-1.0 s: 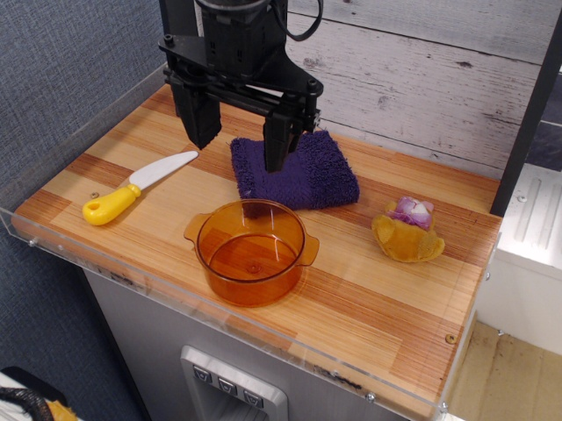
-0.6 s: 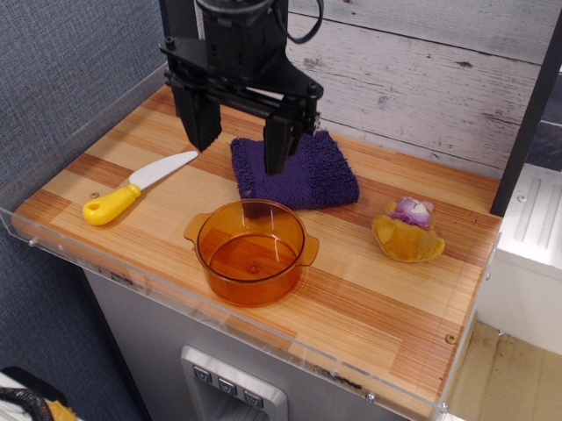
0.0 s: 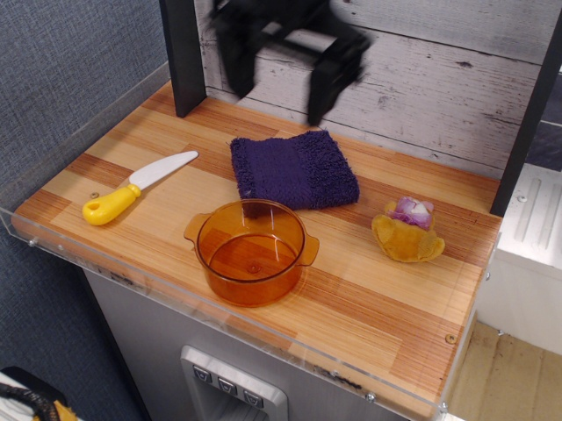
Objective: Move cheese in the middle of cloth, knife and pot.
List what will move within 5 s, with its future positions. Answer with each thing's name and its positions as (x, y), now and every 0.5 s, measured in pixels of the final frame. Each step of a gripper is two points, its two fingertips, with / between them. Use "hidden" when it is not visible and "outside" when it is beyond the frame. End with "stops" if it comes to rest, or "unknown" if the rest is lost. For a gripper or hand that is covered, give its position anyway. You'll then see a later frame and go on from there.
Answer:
yellow and purple plush toy: (407, 232) (407, 232) (407, 232) (407, 234) (407, 237) (380, 238) (364, 237) (370, 194) (378, 124) (304, 80) (214, 81)
black robot gripper: (242, 96)/(313, 123) (343, 128)/(417, 161) (348, 180)/(414, 212) (360, 196)/(421, 230) (387, 220)/(446, 259) (357, 238)/(413, 259) (361, 243)/(386, 251) (367, 201)/(389, 209) (375, 131)/(397, 139) (299, 90)/(322, 97) (212, 92)/(233, 97)

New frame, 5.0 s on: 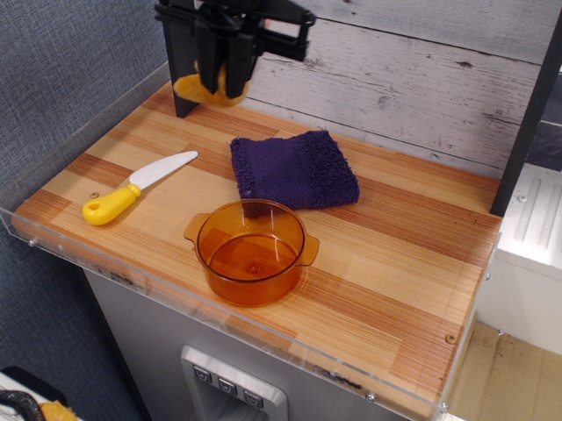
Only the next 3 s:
yellow and purple plush toy: (214, 81) (203, 109) (223, 158) (224, 167) (221, 178) (217, 183) (214, 186)
black robot gripper: (212, 92)/(233, 97) (199, 122)/(219, 126) (217, 168)/(235, 173) (218, 179)/(236, 183) (208, 182)/(248, 192) (201, 150)/(256, 165) (199, 98)/(265, 113)

